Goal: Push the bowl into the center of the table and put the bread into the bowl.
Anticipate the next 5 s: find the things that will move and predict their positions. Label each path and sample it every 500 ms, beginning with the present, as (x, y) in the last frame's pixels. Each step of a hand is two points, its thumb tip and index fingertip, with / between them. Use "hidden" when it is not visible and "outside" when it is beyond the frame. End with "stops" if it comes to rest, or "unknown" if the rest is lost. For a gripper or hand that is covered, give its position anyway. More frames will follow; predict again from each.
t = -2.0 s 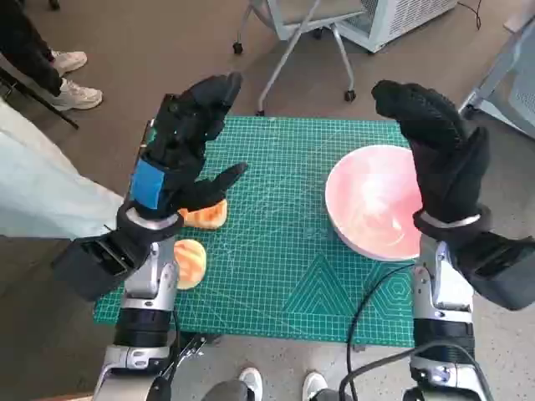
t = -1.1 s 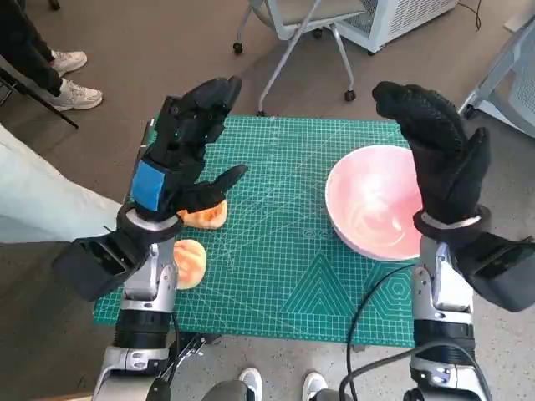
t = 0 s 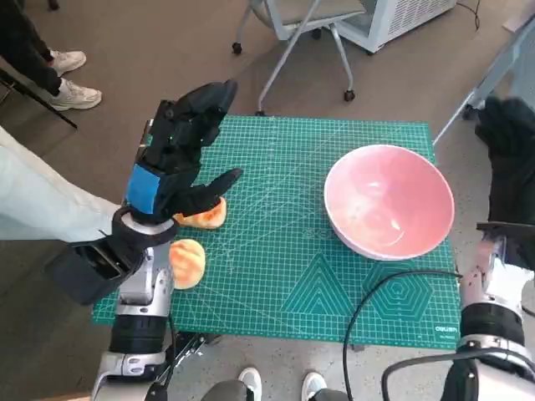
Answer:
pink bowl: (389, 203) (389, 203) (382, 205) (351, 205) (330, 203) (308, 202) (291, 201) stops
left robot hand: (241, 171)/(232, 83) (238, 174)/(230, 86) (233, 177)/(226, 90) (227, 183)/(218, 99) (221, 184)/(211, 100) (216, 185)/(204, 101) (212, 186)/(200, 102) (216, 185)/(203, 101) (228, 180)/(217, 94) (237, 179)/(229, 92) (233, 183)/(229, 95)
right robot hand: (533, 138)/(512, 100) (533, 157)/(495, 142) (494, 169)/(456, 160) (454, 166)/(417, 159) (437, 156)/(399, 148) (420, 145)/(380, 137) (412, 131)/(370, 122) (438, 104)/(392, 91) (447, 106)/(389, 81) (435, 125)/(359, 97) (425, 133)/(346, 105)

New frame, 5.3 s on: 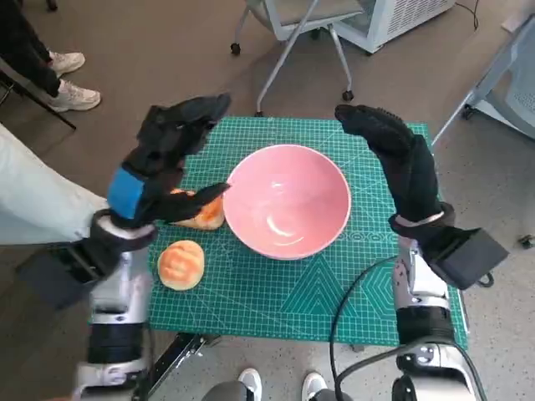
oblong striped bread: (196, 208) (196, 208) (196, 208) (196, 208) (196, 208) (196, 208) (196, 207) (195, 207) (194, 202) (199, 180) (217, 155)
left robot hand: (228, 185)/(227, 97) (196, 196)/(204, 114) (164, 206)/(182, 132) (165, 213)/(188, 142) (176, 220)/(205, 152) (180, 224)/(209, 167) (181, 223)/(206, 180) (184, 220)/(203, 184) (182, 215)/(201, 179) (181, 193)/(207, 156) (192, 164)/(225, 125)
right robot hand: (420, 136)/(340, 109) (420, 135)/(341, 108) (421, 135)/(341, 107) (424, 134)/(343, 107) (427, 135)/(346, 107) (433, 137)/(351, 109) (438, 140)/(355, 110) (438, 140)/(356, 110) stops

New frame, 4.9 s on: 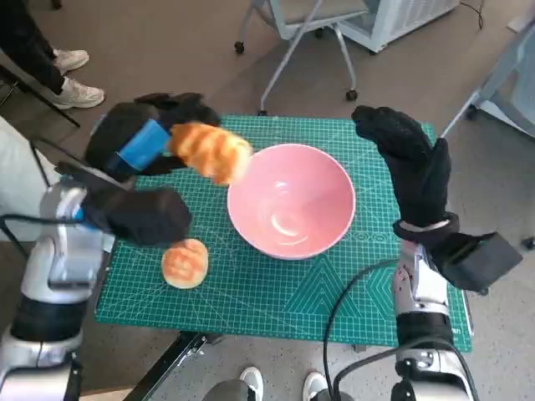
oblong striped bread: (210, 153) (246, 165) (283, 177) (287, 203) (294, 203) (295, 204) (291, 212) stops
left robot hand: (185, 162)/(217, 123) (221, 170)/(257, 136) (257, 178)/(297, 149) (257, 200)/(303, 179) (244, 207)/(292, 161) (206, 217)/(252, 154) (160, 246)/(201, 181) (152, 274)/(196, 215) (161, 279)/(206, 224) (170, 284)/(216, 232) (174, 285)/(220, 241)

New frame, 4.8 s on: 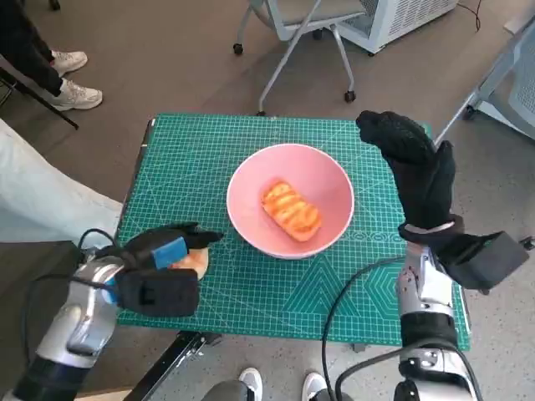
round bread bun: (186, 262) (181, 262) (182, 242) (186, 209) (219, 190) (273, 188) (288, 191) (290, 190) (302, 184) stops
left robot hand: (175, 287)/(222, 236) (174, 282)/(216, 247) (177, 261)/(217, 231) (182, 229)/(222, 197) (215, 210)/(258, 180) (266, 207)/(309, 183) (278, 211)/(324, 185) (279, 211)/(328, 166) (283, 216)/(326, 150) (272, 191)/(295, 111) (261, 167)/(264, 71)
right robot hand: (446, 143)/(363, 116) (449, 142)/(365, 115) (450, 142)/(366, 114) (451, 143)/(367, 114) (451, 144)/(367, 115) (455, 146)/(371, 117) (461, 149)/(375, 118) (464, 150)/(378, 119) (465, 147)/(379, 115) (473, 130)/(378, 97) (481, 113)/(377, 78)

